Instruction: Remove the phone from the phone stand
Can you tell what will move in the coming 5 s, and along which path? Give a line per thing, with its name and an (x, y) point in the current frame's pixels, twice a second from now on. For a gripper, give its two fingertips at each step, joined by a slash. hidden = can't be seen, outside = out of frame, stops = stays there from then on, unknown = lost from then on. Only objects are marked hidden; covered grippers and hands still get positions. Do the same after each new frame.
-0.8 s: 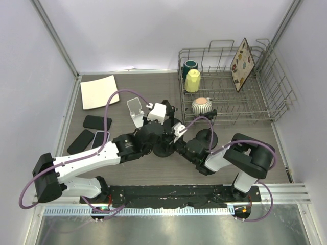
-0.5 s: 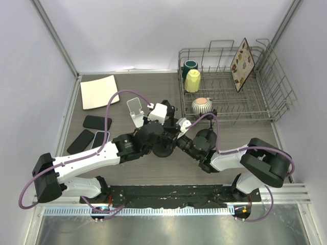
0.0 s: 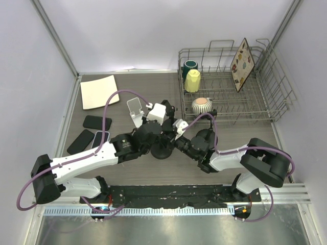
phone in lavender case: hidden hidden hidden hidden (112, 139) (114, 143) (115, 146) (118, 148) stops
robot's left gripper: (156, 123)/(158, 123) (153, 126)/(156, 126) (148, 122)/(150, 122) (120, 107)/(123, 107) (111, 125)/(113, 125) (112, 138)/(115, 138) (113, 139)/(120, 139) (113, 141)/(128, 141) (114, 135)/(132, 132) (94, 124)/(113, 117) (63, 131)/(82, 123)
robot's right gripper: (157, 134)/(161, 130) (157, 135)/(161, 131) (157, 133)/(162, 130) (162, 128)/(166, 125) (162, 128)/(167, 125) (162, 129)/(167, 125) (162, 128)/(167, 125) (163, 129)/(167, 125) (162, 130)/(166, 126) (160, 136)/(172, 126) (172, 123)/(188, 113)

